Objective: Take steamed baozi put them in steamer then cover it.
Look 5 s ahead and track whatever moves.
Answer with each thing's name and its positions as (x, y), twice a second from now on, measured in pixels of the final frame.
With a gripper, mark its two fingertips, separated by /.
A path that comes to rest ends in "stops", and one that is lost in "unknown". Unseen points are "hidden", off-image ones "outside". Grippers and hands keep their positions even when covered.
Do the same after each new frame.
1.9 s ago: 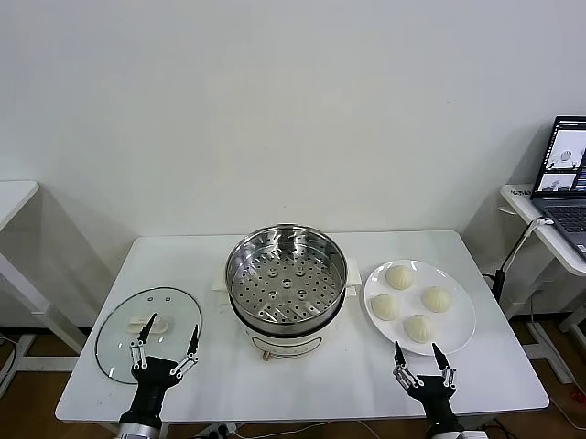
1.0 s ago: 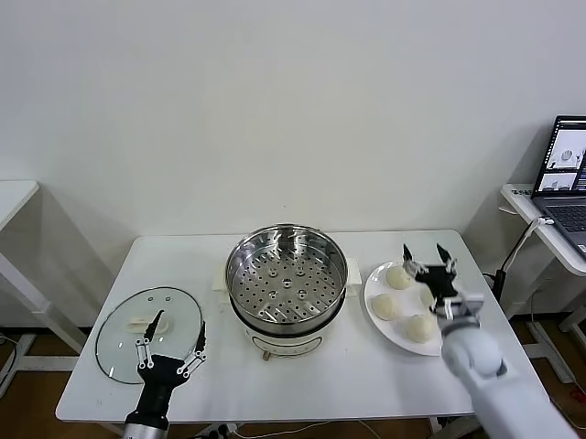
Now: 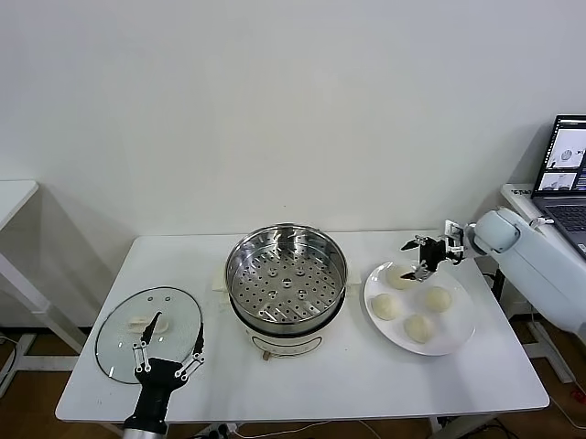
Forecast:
white baozi: (399, 277) (399, 277) (399, 276) (390, 264) (355, 236) (311, 231) (293, 250) (287, 258) stops
robot's right gripper: (410, 254)/(411, 283) (404, 261)/(409, 289) (401, 265)/(406, 289) (390, 248)/(398, 271) (332, 214)/(354, 233) (289, 235)/(319, 242) (279, 254)/(308, 256) (273, 255)/(306, 259) (331, 225)/(361, 245) (389, 266)/(406, 296) (387, 286)/(398, 315)

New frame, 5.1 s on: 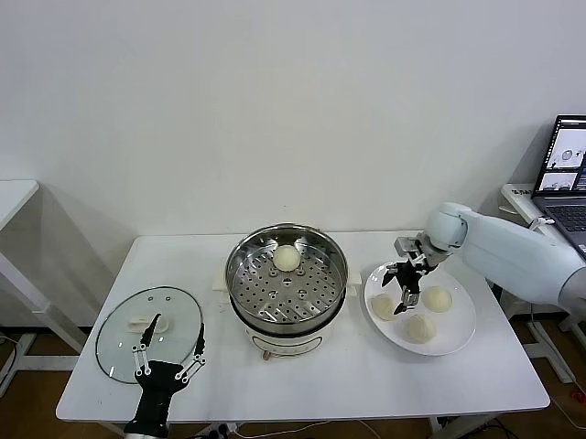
white baozi: (385, 306) (385, 306) (386, 291) (369, 257) (320, 246) (276, 270) (262, 284) stops
robot's left gripper: (156, 315)/(203, 324) (154, 315)/(200, 324) (151, 311)/(198, 320) (155, 306)/(203, 316) (157, 303)/(204, 313) (155, 303)/(203, 312) (152, 303)/(200, 312) (151, 301)/(200, 310) (154, 302)/(202, 311) (156, 304)/(204, 314) (152, 307)/(200, 317)
robot's right gripper: (386, 288)/(396, 317) (384, 293)/(392, 319) (385, 285)/(393, 306) (367, 238)/(379, 259) (304, 244)/(318, 265) (268, 266)/(280, 287) (257, 275)/(268, 298) (261, 260)/(275, 289) (340, 233)/(355, 265) (419, 278)/(435, 310) (422, 305)/(436, 336)

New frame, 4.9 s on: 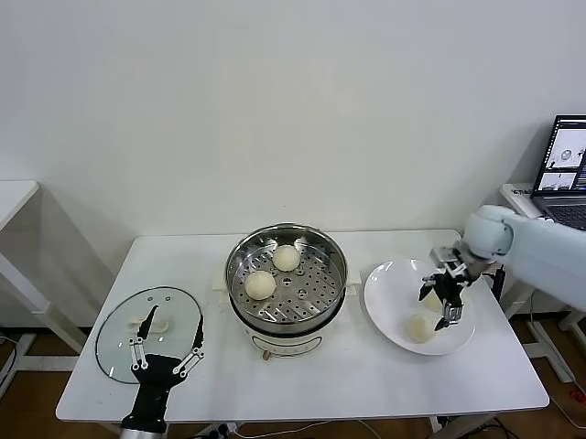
white baozi: (420, 327) (420, 327) (403, 284) (348, 259) (304, 281) (296, 304) stops
white baozi: (437, 299) (437, 299) (437, 299) (437, 299) (437, 299) (437, 299) (437, 299) (437, 299) (437, 299) (437, 299) (415, 283)
robot's left gripper: (153, 307)/(201, 316) (150, 308)/(198, 317) (150, 304)/(199, 314) (150, 305)/(199, 315) (148, 304)/(197, 313) (145, 304)/(194, 312) (145, 304)/(194, 313) (152, 303)/(200, 312) (152, 311)/(200, 321) (147, 315)/(195, 324) (144, 314)/(192, 323)
robot's right gripper: (423, 302)/(438, 333) (418, 316)/(430, 342) (407, 284)/(420, 306) (324, 238)/(350, 254) (287, 290)/(318, 288) (284, 313)/(316, 305) (281, 292)/(318, 286) (368, 238)/(397, 262) (436, 261)/(451, 290) (439, 283)/(449, 311) (436, 289)/(443, 309)

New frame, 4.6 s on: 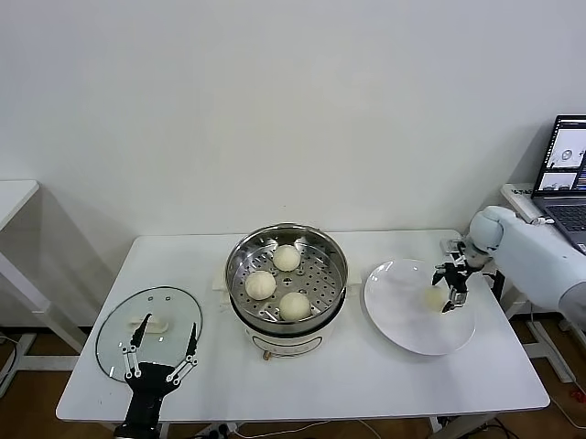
white baozi: (437, 299) (410, 278) (383, 258) (356, 237) (322, 256) (320, 270) (315, 277) stops
robot's left gripper: (147, 314)/(195, 324) (145, 313)/(193, 322) (149, 308)/(197, 317) (149, 305)/(197, 314) (149, 305)/(197, 313) (148, 305)/(197, 313) (144, 304)/(193, 312) (139, 299)/(188, 307) (126, 289)/(170, 300) (126, 297)/(153, 316) (140, 312)/(154, 331)
robot's right gripper: (437, 285)/(447, 312) (437, 285)/(444, 305) (413, 237)/(423, 257) (350, 230)/(362, 251) (318, 249)/(331, 269) (316, 263)/(328, 282) (308, 267)/(323, 291) (304, 240)/(320, 270) (320, 171)/(311, 207) (390, 181)/(359, 200) (423, 226)/(388, 235)

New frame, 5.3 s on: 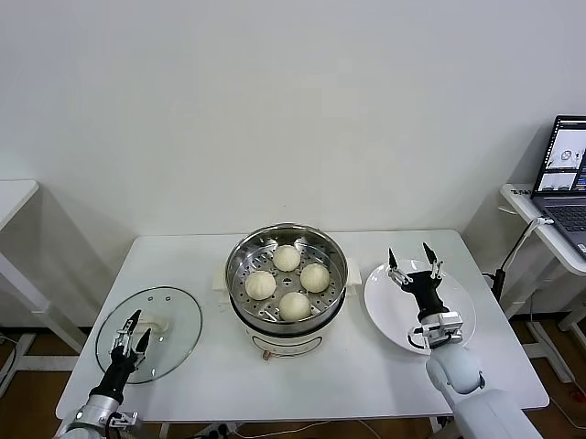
glass lid with white handle: (148, 335) (148, 335) (148, 335) (147, 336) (125, 289) (195, 247) (274, 259) (292, 268) (288, 273) stops
robot's left gripper: (140, 310)/(151, 329) (140, 300)/(149, 319) (144, 297)/(151, 312) (145, 305)/(147, 310) (117, 263)/(120, 266) (175, 211)/(178, 214) (261, 222)/(263, 226) (286, 230)/(287, 234) (288, 235)/(289, 239) (285, 236)/(286, 240) (284, 235)/(285, 246)
robot's right gripper: (427, 245)/(392, 250) (430, 258)/(395, 264) (429, 263)/(394, 270) (428, 265)/(393, 271) (433, 272)/(398, 278) (443, 279)/(407, 283) (445, 288)/(409, 291) (445, 290)/(409, 294) (443, 290)/(407, 294) stops

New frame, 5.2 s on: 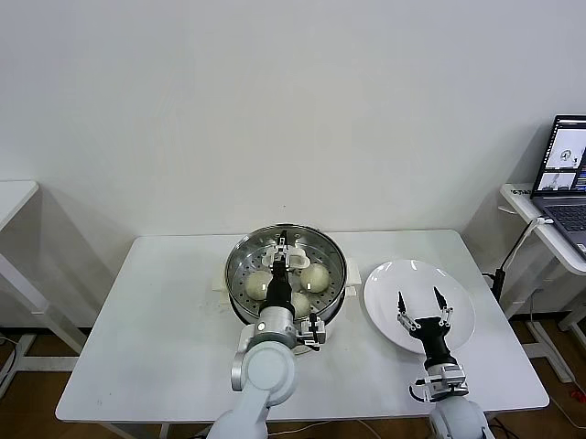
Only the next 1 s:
robot's left gripper: (284, 232)/(287, 249) (266, 229)/(275, 258) (173, 234)/(206, 256)

